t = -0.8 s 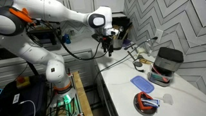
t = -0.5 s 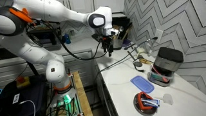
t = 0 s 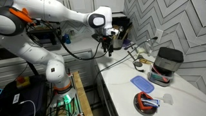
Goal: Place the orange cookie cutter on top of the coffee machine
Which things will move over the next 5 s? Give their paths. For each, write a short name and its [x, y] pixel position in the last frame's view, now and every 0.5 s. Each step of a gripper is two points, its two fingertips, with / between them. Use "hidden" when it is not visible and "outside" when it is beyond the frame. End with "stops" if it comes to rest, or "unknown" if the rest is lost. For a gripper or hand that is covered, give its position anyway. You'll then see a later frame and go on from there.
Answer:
gripper: [110, 56]/[105, 53] [111, 57]/[107, 53] [114, 64]/[112, 57] [114, 64]/[114, 58] [116, 82]/[121, 73] [116, 85]/[124, 76] [122, 99]/[133, 91] [124, 98]/[137, 92] [131, 96]/[145, 94] [133, 97]/[142, 97] [136, 98]/[138, 98]

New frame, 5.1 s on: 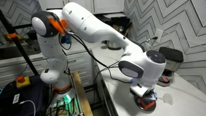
orange heart-shaped cookie cutter: [147, 101] [155, 95] [156, 83] [168, 59] [171, 51] [172, 48] [172, 47] stops
blue and white packet: [149, 98] [148, 101] [147, 103] stops
gripper: [137, 98]/[139, 98] [144, 93]/[146, 93] [143, 86]/[145, 85] [159, 62]/[161, 60] [158, 64]/[160, 62] [159, 60]/[161, 59] [159, 49]/[161, 48] [165, 51]/[166, 50] [166, 50]/[167, 49] [167, 51]/[168, 50] [165, 52]/[166, 51]

